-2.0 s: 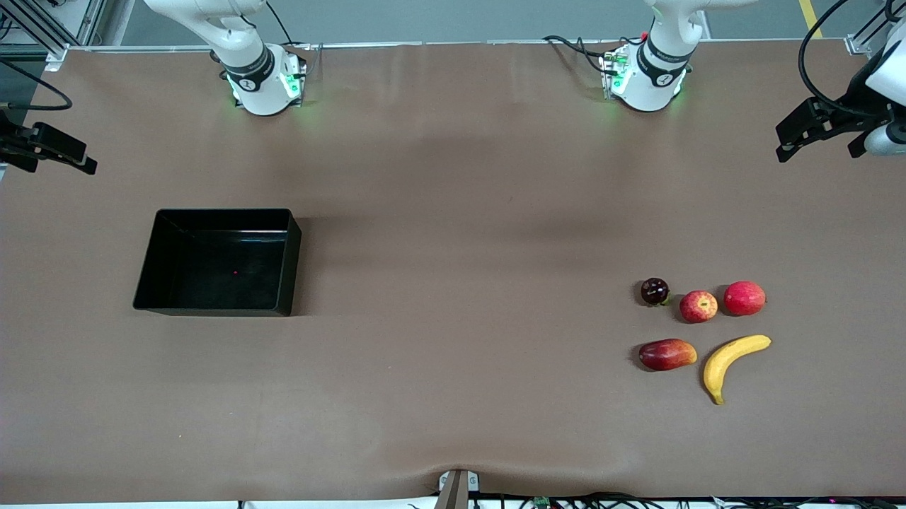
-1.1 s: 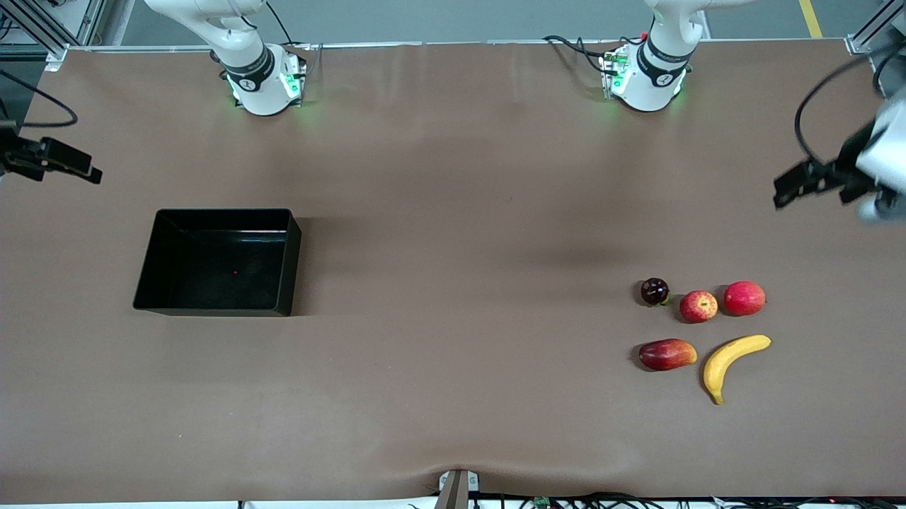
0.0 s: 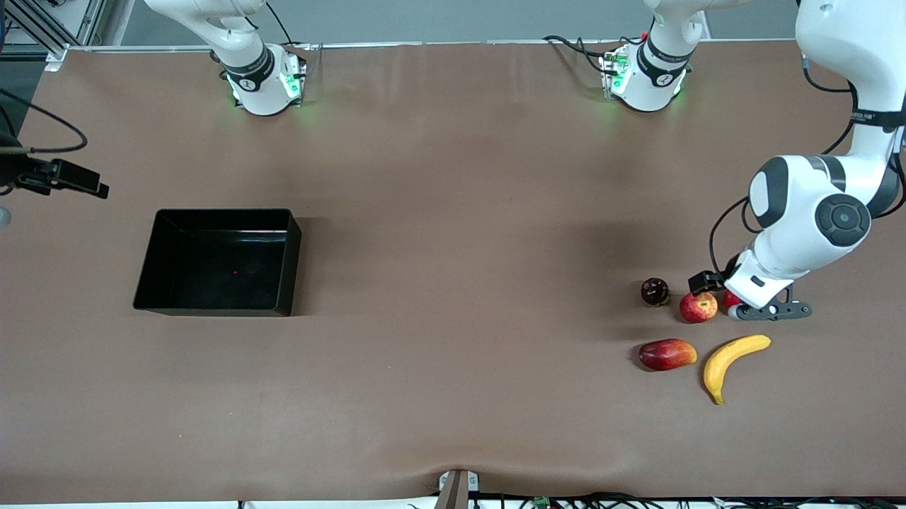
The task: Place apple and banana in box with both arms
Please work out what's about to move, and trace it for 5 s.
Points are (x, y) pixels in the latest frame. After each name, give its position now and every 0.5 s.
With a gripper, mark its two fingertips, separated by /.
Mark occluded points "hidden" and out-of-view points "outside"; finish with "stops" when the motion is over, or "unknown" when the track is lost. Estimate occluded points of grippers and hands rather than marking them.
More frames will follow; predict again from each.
black box: (218, 262) (218, 262) (218, 262) (218, 262) (218, 261) (219, 259) (243, 257) (325, 262) (418, 255) (480, 245) (494, 247)
red-yellow apple: (698, 307) (698, 307) (698, 307) (698, 307) (698, 307) (697, 307) (697, 306) (695, 299) (675, 285) (639, 271) (611, 261)
robot's left gripper: (695, 293)/(737, 291) (695, 299)/(734, 296) (692, 300)/(730, 297) (686, 299)/(723, 296) (684, 306)/(721, 304) (683, 311)/(720, 310) (684, 312)/(712, 312) (682, 304)/(713, 305) (663, 287)/(694, 288) (619, 274)/(650, 272) (602, 270)/(633, 266)
robot's right gripper: (52, 189)/(105, 193) (72, 224)/(119, 228) (95, 254)/(136, 256) (104, 264)/(143, 262) (139, 254)/(159, 253) (147, 253)/(150, 253) (165, 251)/(167, 250) (255, 244)/(257, 244) (356, 236)/(358, 236) (413, 235)/(415, 235) (417, 241)/(432, 240)

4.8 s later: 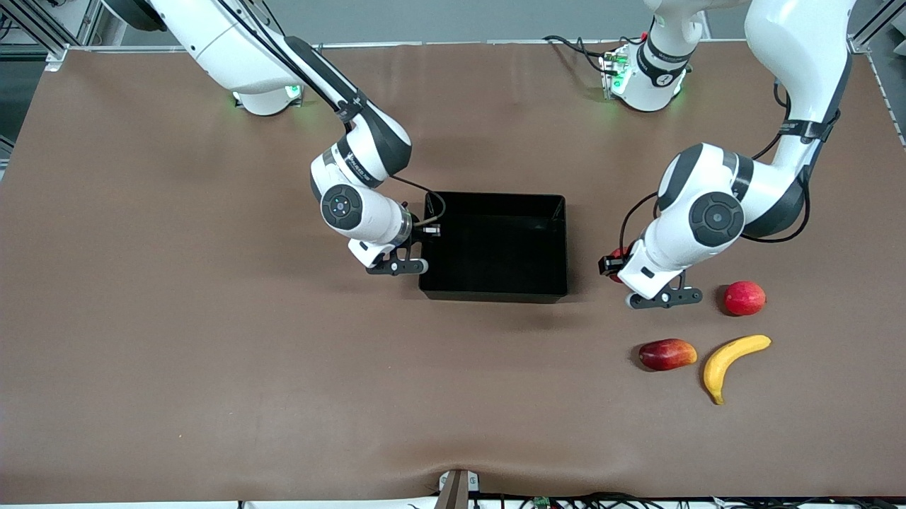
red-yellow apple: (623, 266) (585, 252) hidden hidden hidden hidden hidden (511, 229) stops
robot's left gripper: (608, 272)/(639, 269) (572, 260)/(602, 254) (523, 238)/(552, 231) (509, 243)/(536, 237) (501, 231)/(527, 228) (499, 235)/(526, 232) (505, 246)/(544, 241) (567, 272)/(611, 269) (673, 298)/(717, 300) (705, 327)/(747, 340) (721, 344)/(759, 368)
robot's right gripper: (424, 239)/(430, 238) (370, 234)/(408, 229) (276, 226)/(324, 227) (165, 185)/(221, 195) (88, 174)/(146, 181) (54, 177)/(113, 175) (49, 166)/(110, 162) stops

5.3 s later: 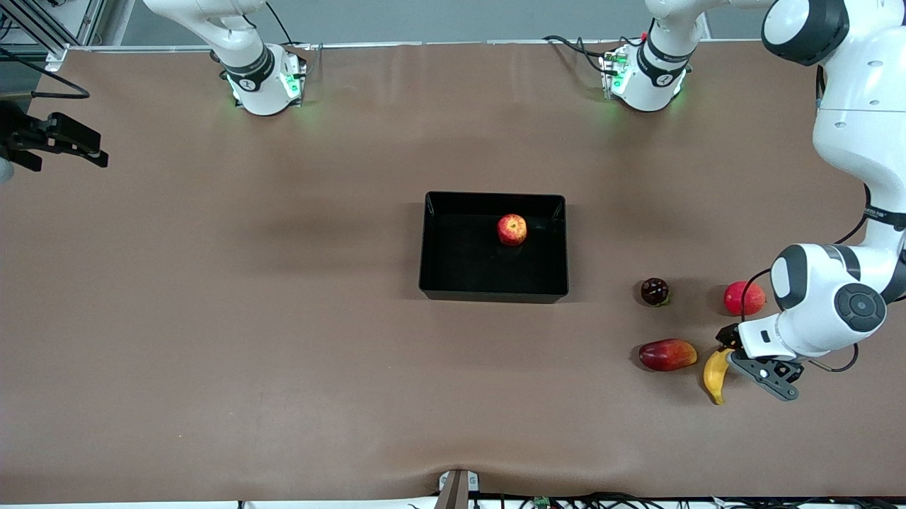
yellow banana: (729, 362) (729, 363) (723, 359) (706, 347) (689, 335) (644, 312) (576, 280) (525, 260) (489, 252) (474, 254) (472, 254)
robot's left gripper: (723, 350)/(760, 376) (717, 351)/(754, 375) (722, 360)/(736, 370) (730, 362)/(745, 373) (698, 338)/(715, 348) (634, 316)/(652, 320) (550, 282)/(567, 281) (506, 259)/(522, 256) (469, 254)/(484, 253) (453, 253)/(469, 251) (452, 261)/(467, 260)
robot's right gripper: (43, 165)/(104, 161) (48, 169)/(105, 164) (44, 173)/(102, 168) (46, 173)/(103, 168) (45, 172)/(103, 167) (43, 172)/(101, 167) (27, 164)/(88, 160) (15, 163)/(79, 160) (14, 164)/(78, 161) outside/(62, 168) (6, 174)/(68, 173)

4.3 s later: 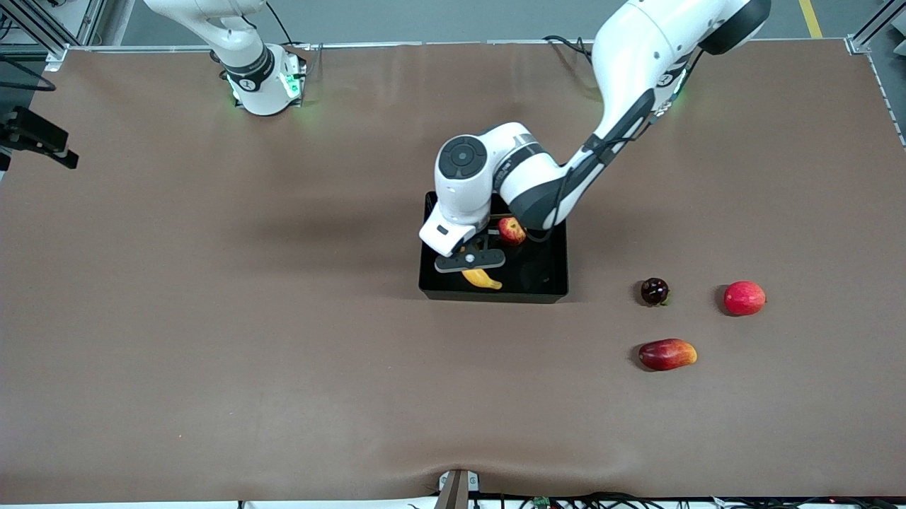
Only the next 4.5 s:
robot's left gripper: (458, 255)/(474, 254) (450, 256)/(465, 255) (451, 261)/(465, 259) (451, 262)/(469, 261) (456, 283)/(496, 278) (545, 291)/(595, 280) (635, 284)/(689, 268) (723, 254)/(785, 249) (758, 188)/(819, 186) (763, 127)/(825, 125)
robot's right gripper: (10, 165)/(73, 163) (3, 171)/(65, 171) (6, 174)/(68, 174) (6, 178)/(68, 178) (4, 178)/(67, 178) (2, 183)/(64, 183) (6, 188)/(68, 188) stops

